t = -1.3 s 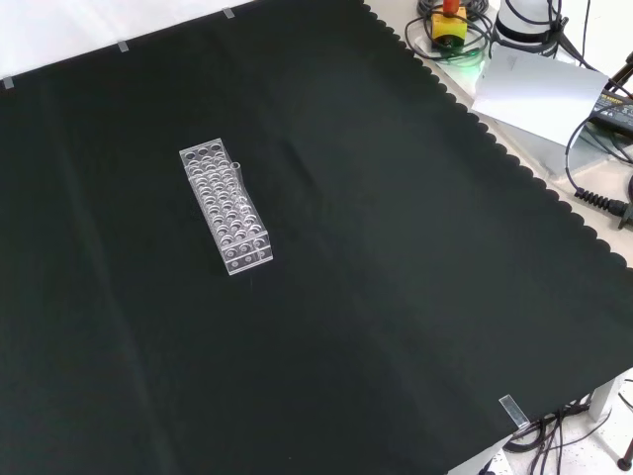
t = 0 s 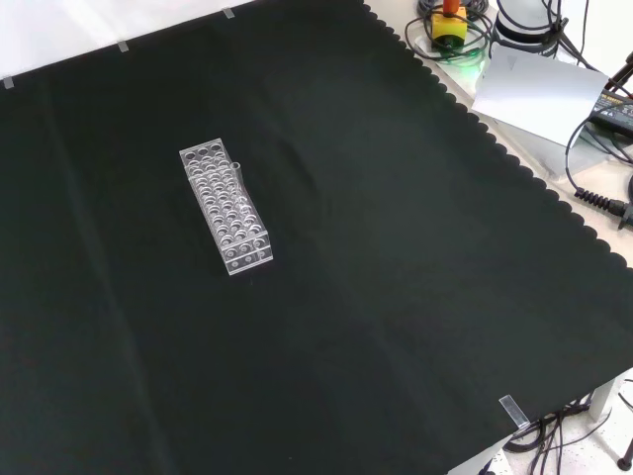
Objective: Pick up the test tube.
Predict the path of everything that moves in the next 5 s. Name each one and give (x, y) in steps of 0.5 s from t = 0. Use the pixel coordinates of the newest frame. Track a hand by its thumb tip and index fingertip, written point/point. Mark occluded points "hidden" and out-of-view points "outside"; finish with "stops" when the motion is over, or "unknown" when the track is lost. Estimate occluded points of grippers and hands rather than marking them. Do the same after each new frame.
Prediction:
clear test tube: (241, 195) (241, 195) (241, 195) (241, 195) (241, 195) (241, 195) (241, 195) (241, 195) (242, 197) (230, 190) (221, 172)
white and black robot hand: outside outside (254, 88)/(174, 77) (260, 121)/(187, 120) (269, 151)/(201, 158) (285, 167)/(220, 176) (277, 173)/(219, 180) (267, 178)/(222, 182) (258, 185)/(227, 184) (245, 178)/(216, 176) (237, 158)/(211, 155)

